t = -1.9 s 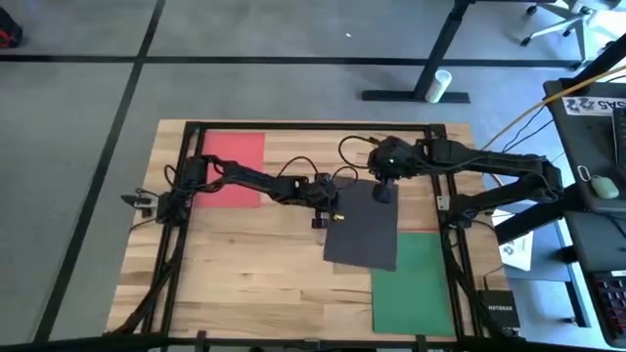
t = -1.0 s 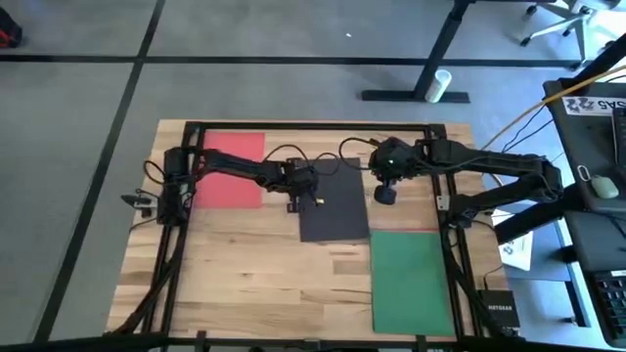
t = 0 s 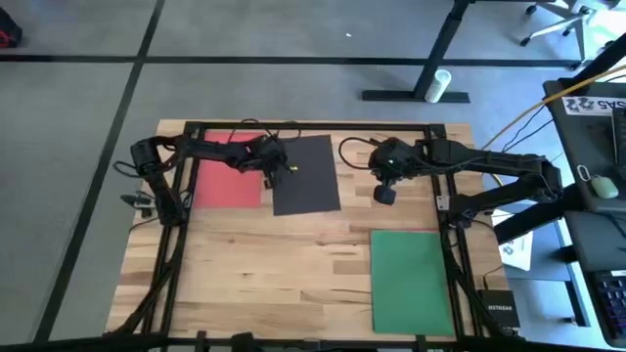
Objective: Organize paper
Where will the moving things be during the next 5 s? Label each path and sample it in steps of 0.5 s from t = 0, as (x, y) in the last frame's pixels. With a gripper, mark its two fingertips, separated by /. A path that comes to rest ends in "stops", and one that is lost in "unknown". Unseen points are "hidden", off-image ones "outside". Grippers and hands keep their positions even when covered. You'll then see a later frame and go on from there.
left gripper: (294, 171)/(292, 168) (299, 170)/(295, 165) (305, 169)/(299, 163) (310, 169)/(303, 164) (310, 190)/(305, 184) (310, 210)/(306, 205) stops
right gripper: (382, 183)/(390, 183) (382, 183)/(390, 183) (381, 183)/(389, 183) (381, 187)/(389, 186) (378, 207)/(385, 204) (375, 227)/(381, 222) (375, 233)/(380, 227) (375, 235)/(378, 228) stops

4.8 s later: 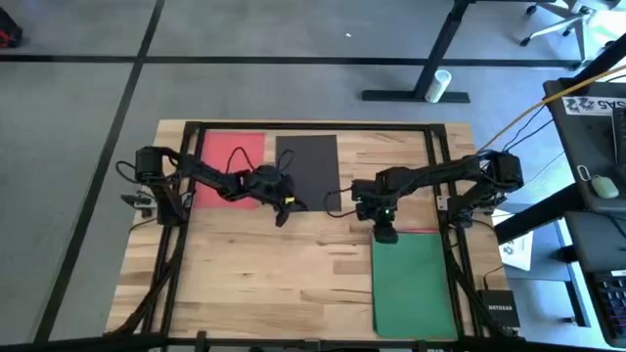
green paper sheet: (412, 286) (412, 286) (413, 286) (413, 286) (413, 286) (413, 287) (406, 278) (387, 251) (370, 219) (367, 214) (366, 213)
right gripper: (377, 238)/(379, 230) (377, 238)/(379, 230) (377, 238)/(379, 231) (377, 239)/(379, 231) (377, 239)/(379, 233) (378, 239)/(380, 235) (376, 231)/(378, 229) (369, 209)/(371, 207) (356, 181)/(358, 179) (362, 183)/(367, 182) (372, 192)/(379, 192)

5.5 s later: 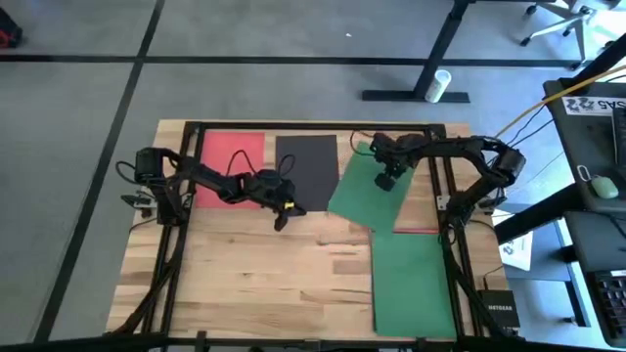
green paper sheet: (373, 186) (372, 181) (375, 179) (379, 176) (382, 174) (382, 174) (391, 179) stops
right gripper: (381, 174)/(387, 176) (376, 183)/(382, 185) (367, 185)/(373, 187) (359, 187)/(364, 189) (350, 190)/(355, 192) (342, 194)/(347, 195) (355, 200)/(359, 201) (360, 182)/(364, 183) (366, 164)/(370, 165) stops

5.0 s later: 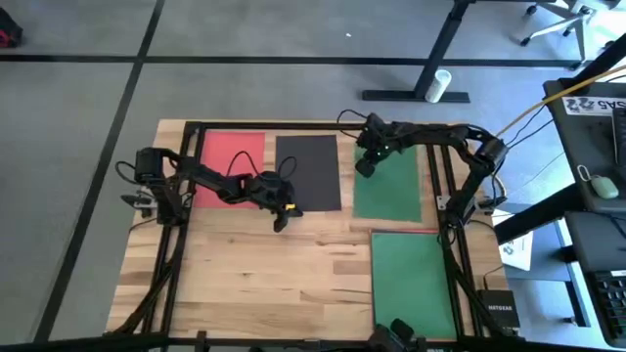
left gripper: (303, 216)/(300, 212) (302, 216)/(299, 212) (301, 217)/(298, 213) (301, 217)/(298, 213) (301, 217)/(298, 213) (301, 217)/(298, 213) (300, 218)/(298, 214) (301, 222)/(298, 218) (301, 225)/(298, 221) (301, 229)/(298, 225) (300, 234)/(297, 230)
right gripper: (362, 164)/(366, 165) (365, 162)/(369, 163) (379, 169)/(383, 170) (379, 170)/(383, 171) (379, 170)/(383, 171) (379, 167)/(382, 168) (378, 181)/(382, 181) (377, 219)/(380, 216) (376, 257)/(378, 250) (371, 257)/(373, 250) (366, 256)/(368, 250)

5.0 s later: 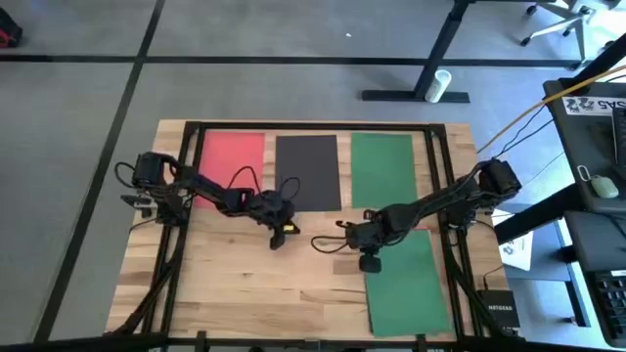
green paper sheet: (404, 283) (405, 283) (406, 284) (406, 285) (405, 286) (405, 286) (405, 286) (404, 282) (401, 267) (398, 249) (394, 218)
right gripper: (366, 256)/(368, 250) (367, 253)/(369, 246) (367, 249)/(369, 242) (367, 248)/(369, 241) (366, 248)/(368, 242) (366, 248)/(368, 243) (368, 247)/(370, 243) (368, 244)/(370, 241) (367, 233)/(369, 230) (365, 219)/(367, 216) (363, 190)/(365, 187)

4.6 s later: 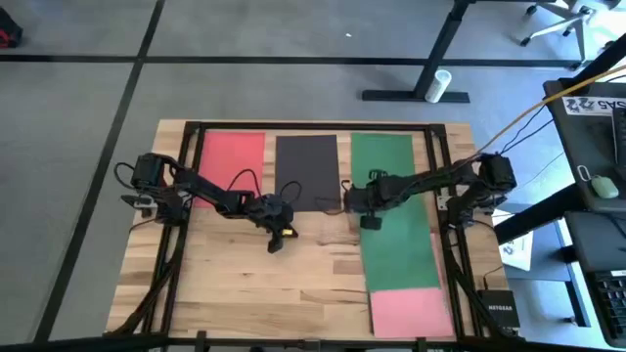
green paper sheet: (397, 243) (393, 212) (384, 173) stops
right gripper: (365, 213)/(367, 210) (363, 184)/(365, 181) (359, 146)/(361, 143) (359, 144)/(361, 141) (360, 142)/(362, 140) (360, 141)/(362, 138) (360, 142)/(363, 138) (361, 142)/(364, 137) (364, 145)/(369, 140) (367, 156)/(373, 152) (367, 198)/(374, 195)

